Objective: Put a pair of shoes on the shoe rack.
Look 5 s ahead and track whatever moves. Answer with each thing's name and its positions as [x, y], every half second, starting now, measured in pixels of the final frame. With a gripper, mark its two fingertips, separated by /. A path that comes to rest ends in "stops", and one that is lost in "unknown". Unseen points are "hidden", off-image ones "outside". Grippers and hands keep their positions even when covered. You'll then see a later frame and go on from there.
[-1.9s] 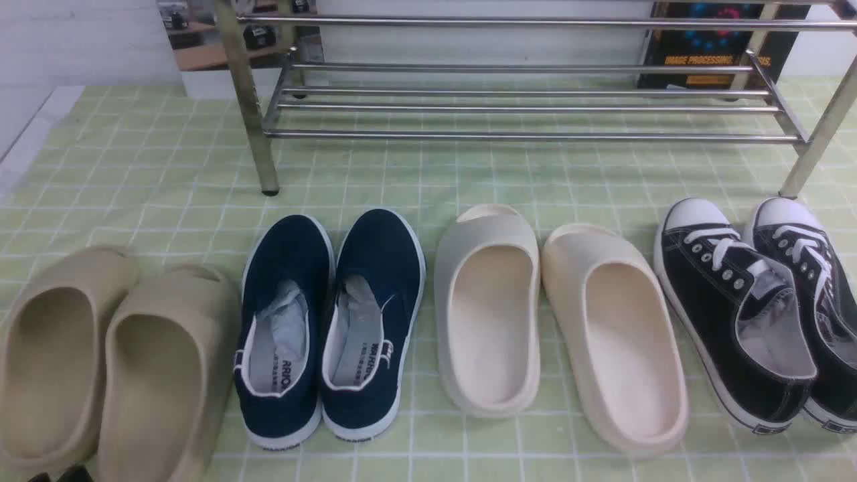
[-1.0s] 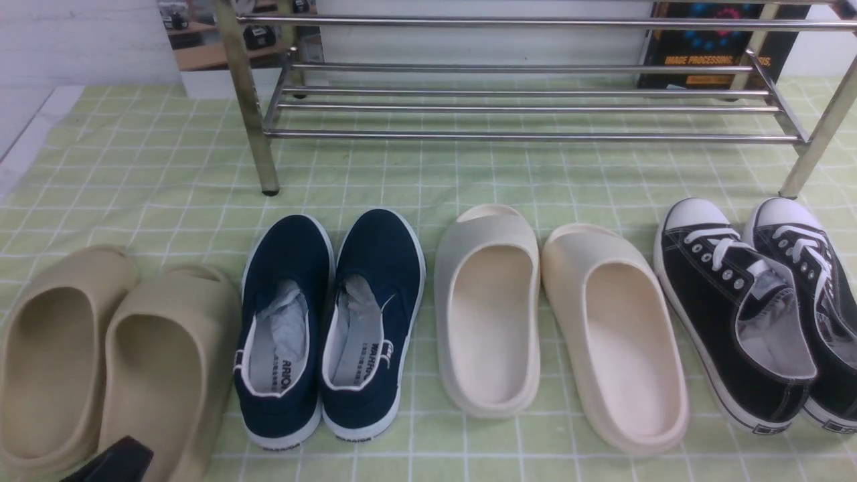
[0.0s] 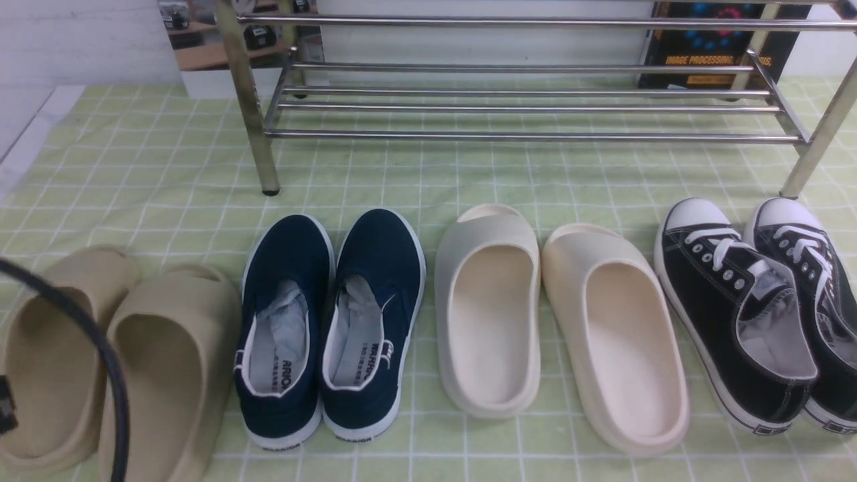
navy slip-on shoe: [284, 329] [284, 329] [285, 314] [288, 238] [301, 177] [326, 138] [347, 107] [351, 106] [343, 111] [343, 111] [348, 106]
robot's left gripper: [17, 382]/[17, 382] [147, 339]/[148, 339] [246, 344]/[297, 334] [264, 353]/[267, 352] [269, 180]/[273, 179] [306, 141]/[309, 140] [336, 119]/[339, 118] [334, 118]/[345, 114] [292, 68]/[310, 64] [385, 164]/[385, 164] [331, 159]/[331, 159]

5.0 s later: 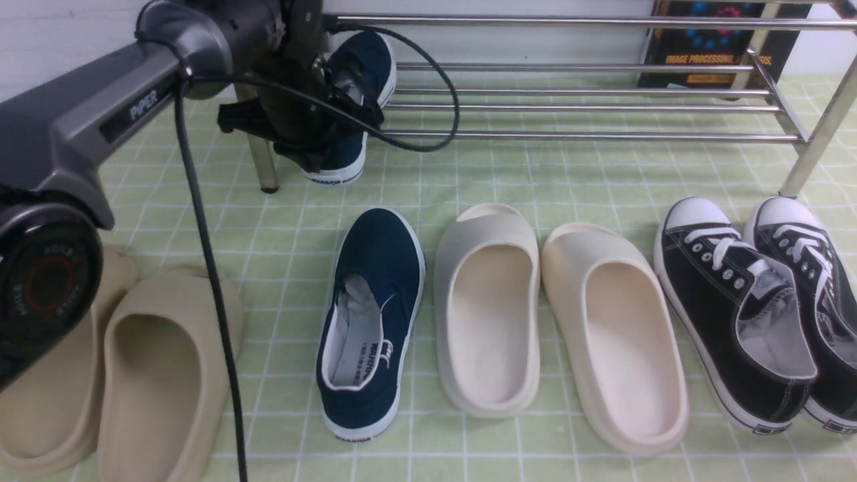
navy slip-on shoe: [348, 106] [360, 99] [372, 91] stops
navy slip-on shoe: [371, 323] [371, 323] [371, 323] [371, 323] [371, 323] [371, 323] [402, 256] [433, 189] [463, 122] [461, 100] [459, 87]
robot's left gripper: [331, 159]/[331, 159] [340, 119]/[340, 119] [360, 114]/[360, 114] [307, 79]/[333, 73] [325, 251]/[357, 252] [335, 358]/[375, 357] [356, 371]/[362, 371] [403, 198]/[404, 198] [444, 148]/[445, 148] [452, 131]/[453, 131] [453, 123]/[455, 122]

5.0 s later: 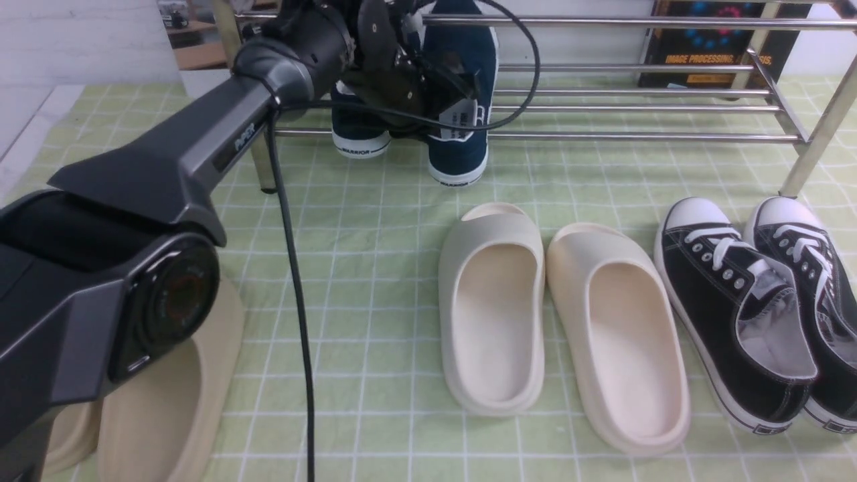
robot's left gripper: [453, 123]/[455, 122] [436, 93]/[464, 83] [491, 158]/[491, 158] [499, 139]/[499, 139] [465, 118]/[465, 118] [464, 32]/[464, 32] outside [78, 178]/[78, 178] outside [5, 293]/[5, 293] [39, 445]/[39, 445]

